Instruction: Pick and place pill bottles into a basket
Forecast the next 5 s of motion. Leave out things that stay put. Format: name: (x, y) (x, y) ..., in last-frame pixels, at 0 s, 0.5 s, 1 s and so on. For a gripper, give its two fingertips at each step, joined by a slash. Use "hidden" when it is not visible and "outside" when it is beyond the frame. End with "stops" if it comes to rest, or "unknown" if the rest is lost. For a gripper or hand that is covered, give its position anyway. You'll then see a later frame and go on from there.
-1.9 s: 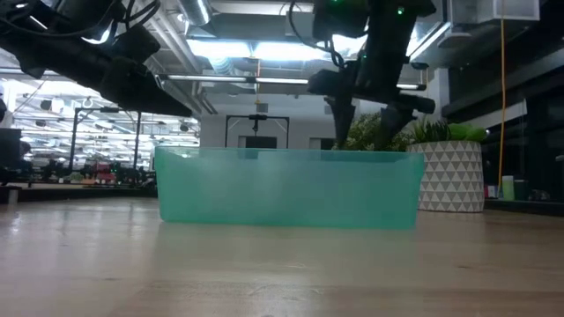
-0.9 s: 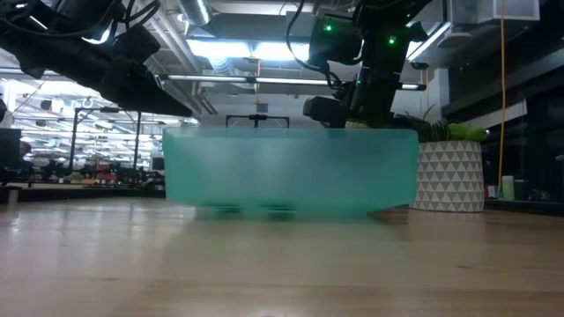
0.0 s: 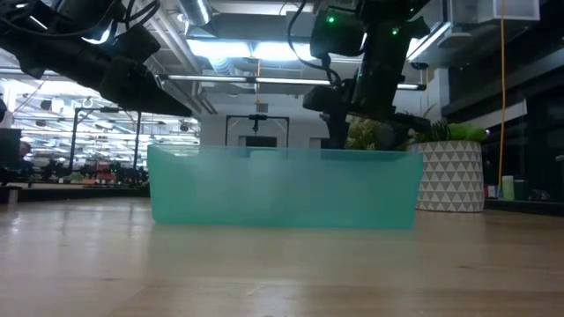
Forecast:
white pill bottle: hidden hidden hidden hidden hidden hidden hidden hidden hidden (339, 166) (337, 154)
robot's right gripper: (334, 164)/(371, 171) (333, 160)/(368, 166) (334, 160)/(368, 166) (336, 167)/(371, 172) (336, 169)/(368, 173) (340, 170)/(365, 173) (341, 170)/(364, 173) (341, 180)/(364, 182) (342, 177)/(362, 179) (337, 168)/(352, 169) (325, 123)/(338, 125)

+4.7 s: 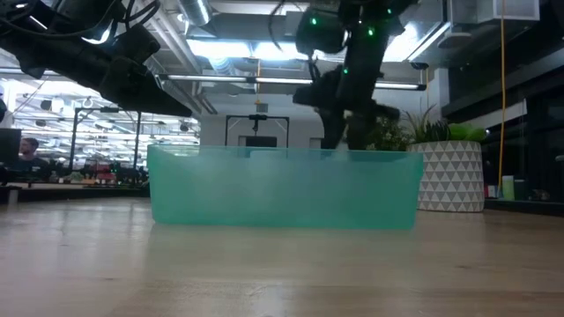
white pill bottle: (339, 166) (336, 146) (332, 126) (332, 121) (323, 159) (313, 180) (308, 183) stops
robot's left gripper: (191, 114)/(190, 114) (190, 115)/(190, 114) (190, 114)/(190, 113) (192, 110)/(192, 108) (196, 101)/(196, 99) (197, 98)/(197, 96) (198, 96)/(198, 94) (198, 96)/(198, 94) (198, 96)/(198, 94) (198, 96)/(198, 94) (196, 102)/(195, 100)
robot's right gripper: (330, 155)/(344, 156) (329, 99)/(341, 102) (330, 70)/(336, 78) (331, 103)/(334, 109) (326, 157)/(330, 160) (312, 167)/(317, 171) (308, 171)/(312, 175) (308, 170)/(313, 174) (308, 170)/(313, 174) (312, 166)/(318, 173) (316, 119)/(322, 130)

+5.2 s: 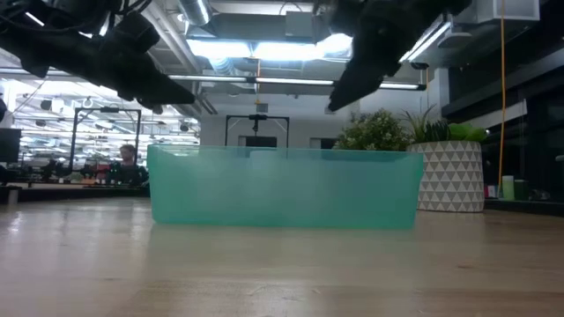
robot's left gripper: (194, 100)/(193, 98) (189, 101)/(187, 100) (188, 102)/(186, 101) (166, 76)/(157, 69) (132, 43)/(132, 43) outside outside outside outside outside outside
robot's right gripper: (331, 100)/(330, 108) (360, 101)/(358, 103) (367, 119)/(367, 119) (362, 107)/(362, 108) (362, 107)/(362, 108) (362, 108)/(362, 108) (362, 108)/(362, 108) (360, 102)/(360, 103) (359, 100)/(359, 101) (359, 100)/(359, 101) (357, 94)/(357, 95)

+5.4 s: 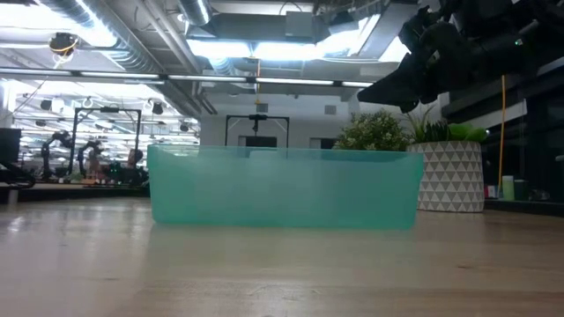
white pill bottle: hidden hidden hidden hidden hidden hidden hidden (130, 33) (241, 52) (292, 81) (304, 112)
robot's left gripper: outside outside outside outside outside outside (10, 20)/outside (132, 27)/(106, 9) (253, 35)/(239, 22) (287, 74)/(279, 67) (299, 104)/(290, 100)

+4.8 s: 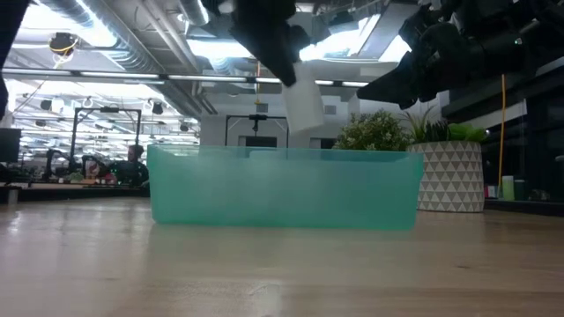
white pill bottle: (302, 98) (307, 134) (306, 152) (305, 167) (303, 181) stops
robot's left gripper: (297, 90)/(287, 84) (304, 120)/(293, 118) (306, 135)/(297, 135) (308, 152)/(299, 153) (305, 160)/(294, 163) (309, 152)/(297, 154) (289, 122)/(275, 120) (223, 89)/(219, 87) (233, 38)/(232, 38) (226, 90)/(226, 90) (223, 107)/(223, 107)
robot's right gripper: (357, 91)/(356, 92) (357, 92)/(356, 92) (357, 92)/(356, 92) (357, 92)/(356, 92) (357, 94)/(357, 94) (357, 94)/(357, 94) (357, 94)/(357, 94) (362, 108)/(362, 108) stops

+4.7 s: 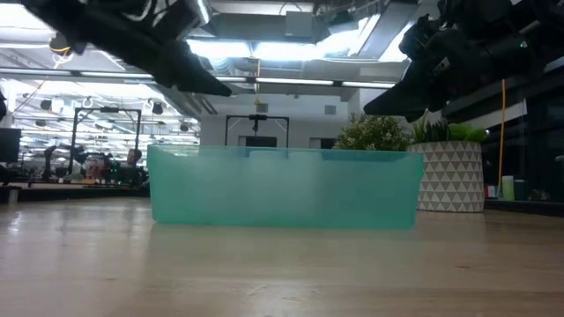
robot's left gripper: (230, 94)/(230, 94) (222, 111)/(222, 111) (225, 107)/(225, 106) (225, 106)/(227, 103) (217, 127)/(219, 124) (215, 143)/(215, 141) (225, 147)/(225, 146) (226, 149)/(226, 150) (229, 159)/(229, 160) (249, 176)/(250, 178) (268, 182)/(268, 184)

